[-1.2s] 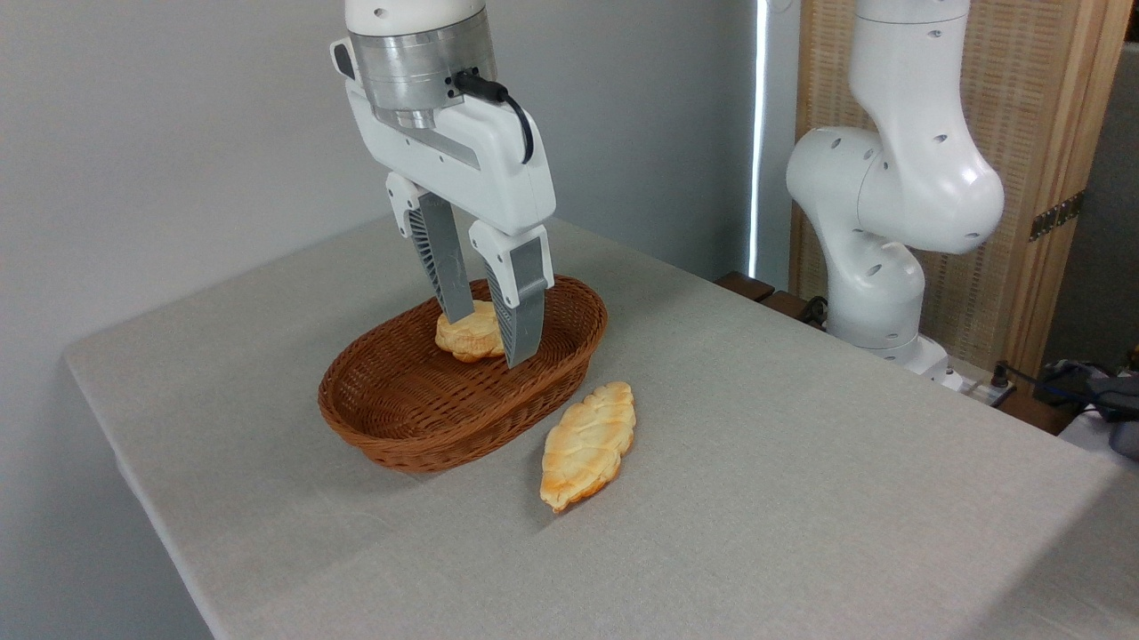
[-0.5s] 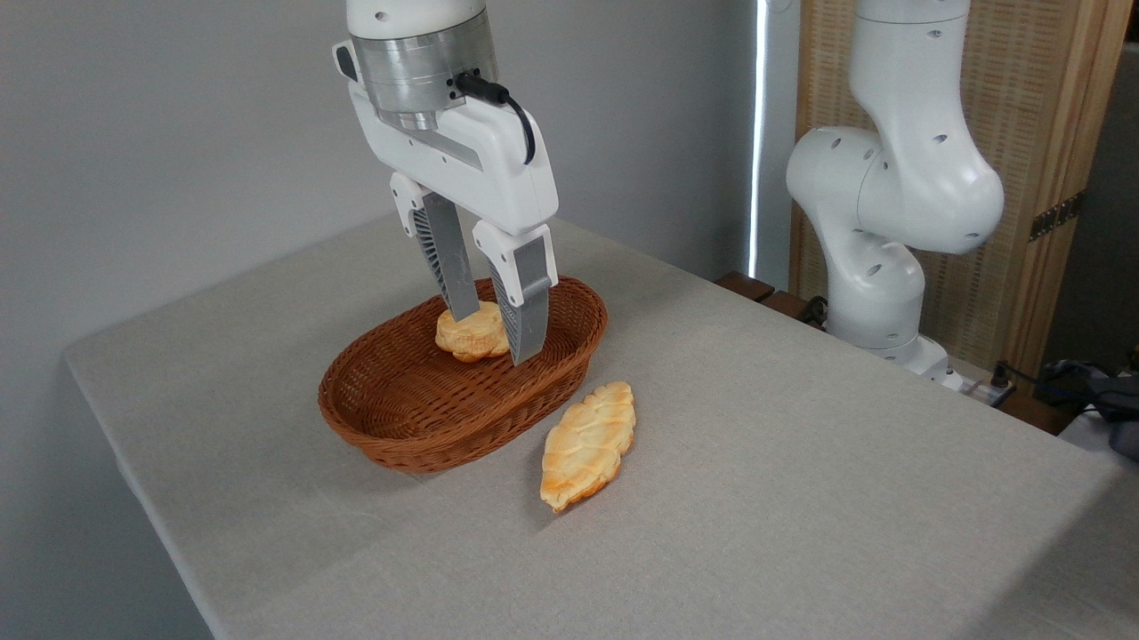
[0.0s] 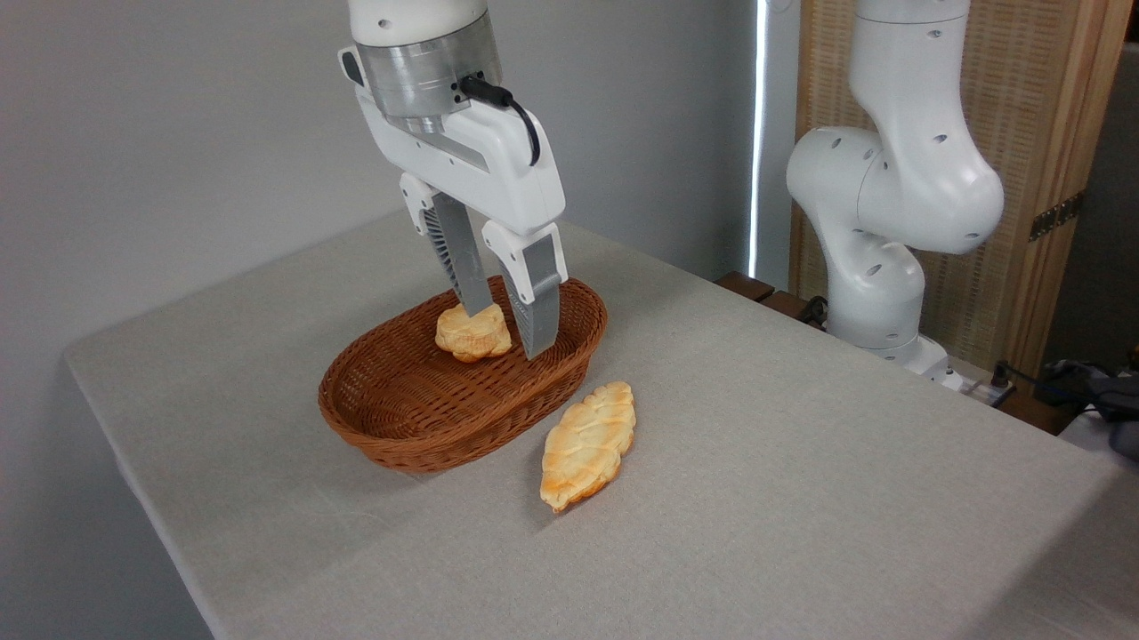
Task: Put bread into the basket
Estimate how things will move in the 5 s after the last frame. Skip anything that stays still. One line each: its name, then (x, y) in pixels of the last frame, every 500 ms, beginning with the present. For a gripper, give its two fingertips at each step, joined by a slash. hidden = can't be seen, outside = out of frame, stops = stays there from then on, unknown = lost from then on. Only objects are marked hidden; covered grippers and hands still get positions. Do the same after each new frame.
long oval bread: (587, 446) (587, 446) (587, 446) (587, 446) (587, 446) (587, 446) (585, 447) (584, 448) (565, 426) (534, 389) (503, 352)
robot gripper: (475, 316)/(532, 359) (478, 313)/(535, 357) (493, 387)/(556, 431) (492, 479)/(569, 511) (518, 505)/(595, 529) (532, 480)/(607, 504) (536, 467)/(610, 493) (540, 462)/(605, 488) (523, 436)/(579, 463) (490, 396)/(541, 426) (457, 356)/(502, 390)

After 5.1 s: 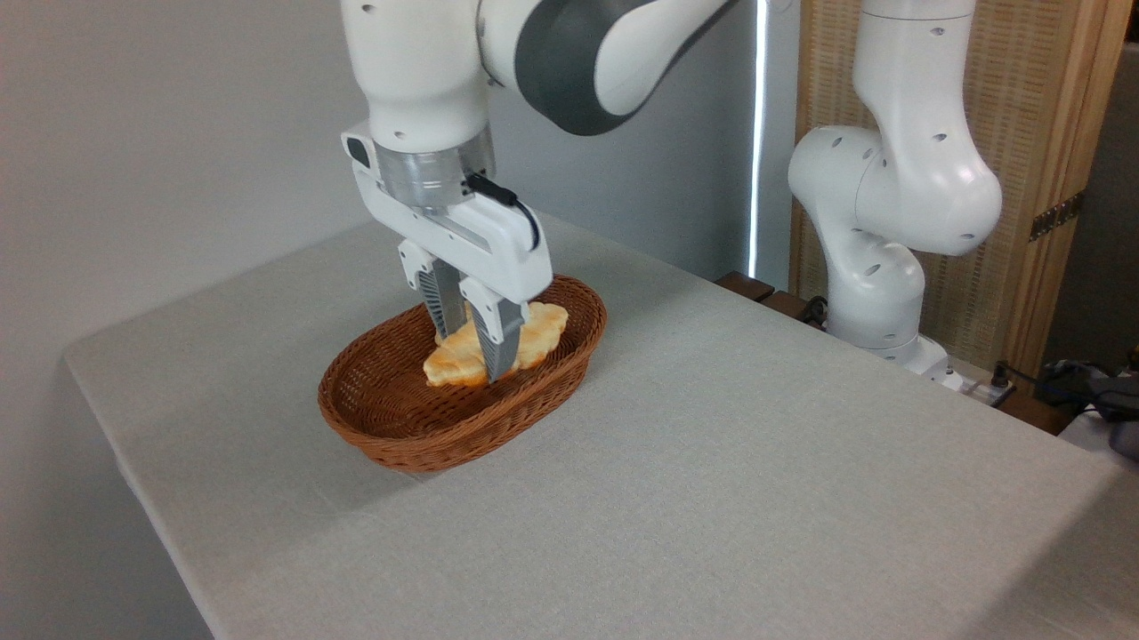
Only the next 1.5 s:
long oval bread: (496, 345) (477, 359) (472, 405) (472, 405)
robot gripper: (450, 348)/(495, 382) (429, 325)/(472, 361) (428, 319)/(487, 358) (450, 322)/(518, 361)

